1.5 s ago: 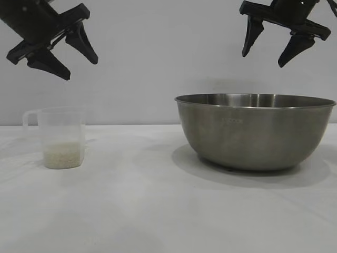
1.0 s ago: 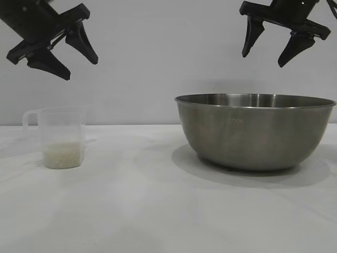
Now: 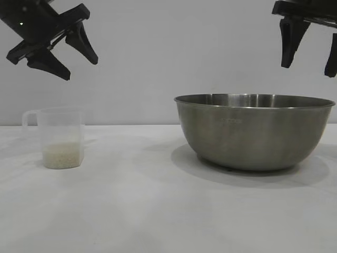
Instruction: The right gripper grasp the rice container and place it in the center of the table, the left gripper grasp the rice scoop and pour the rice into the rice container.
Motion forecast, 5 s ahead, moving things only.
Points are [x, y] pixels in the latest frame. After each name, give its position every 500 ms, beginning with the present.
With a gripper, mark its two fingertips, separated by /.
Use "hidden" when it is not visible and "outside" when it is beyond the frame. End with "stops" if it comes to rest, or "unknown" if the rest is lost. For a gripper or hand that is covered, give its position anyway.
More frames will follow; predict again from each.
stainless steel bowl: [255, 132] [242, 132] [228, 133] [210, 133] [188, 134] stops
right gripper: [285, 67]/[330, 76] [283, 85]/[315, 93] [281, 104]/[301, 109] [273, 120]/[282, 124] [240, 119]/[265, 127] [236, 90]/[285, 98] [269, 52]/[312, 51] outside outside outside outside

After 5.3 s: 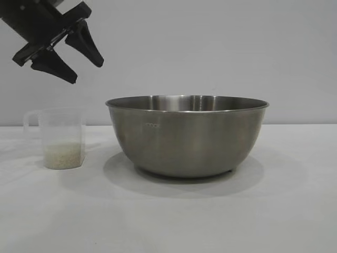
left gripper: [101, 65]/[74, 82] [65, 32]/[33, 46] [27, 22]/[5, 36] outside outside outside outside outside [20, 98]/[13, 117] [38, 115]/[30, 128] [48, 119]/[39, 130]

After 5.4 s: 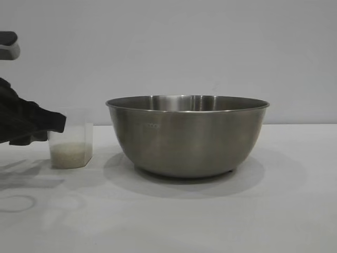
clear plastic measuring cup: [68, 138] [73, 137] [77, 123] [94, 83] [133, 47] [154, 37] [160, 36] [163, 37] [163, 37] [160, 39] [161, 40]
white rice: [70, 155] [74, 155] [78, 139] [91, 98] [128, 61] [148, 51] [154, 52] [161, 60] [164, 74] hidden hidden
left gripper: [54, 122]/[45, 131] [56, 121]/[50, 127] [58, 105]/[55, 109] [79, 59]/[76, 64] [126, 16]/[121, 20] [156, 3]/[151, 7] [169, 3]/[162, 7] [176, 1]/[168, 8] [179, 2]/[169, 8] [183, 3]/[174, 10] [184, 3]/[176, 10]

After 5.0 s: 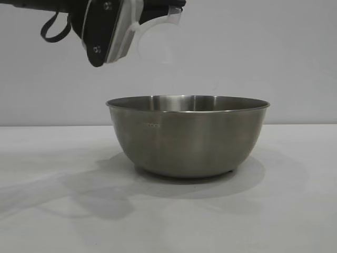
clear plastic measuring cup: [161, 40] [154, 31] [101, 43] [70, 78] [70, 113] [70, 128] [70, 133] stops
left gripper: [184, 3]/[176, 10] [155, 1]/[150, 4] [92, 18]/[87, 22] [57, 58]/[53, 63] [55, 95]/[51, 99] [55, 112]/[50, 116] [46, 110]/[40, 117] [35, 100]/[27, 112] [34, 79]/[19, 89] [40, 61]/[12, 64] [51, 42]/[18, 49]

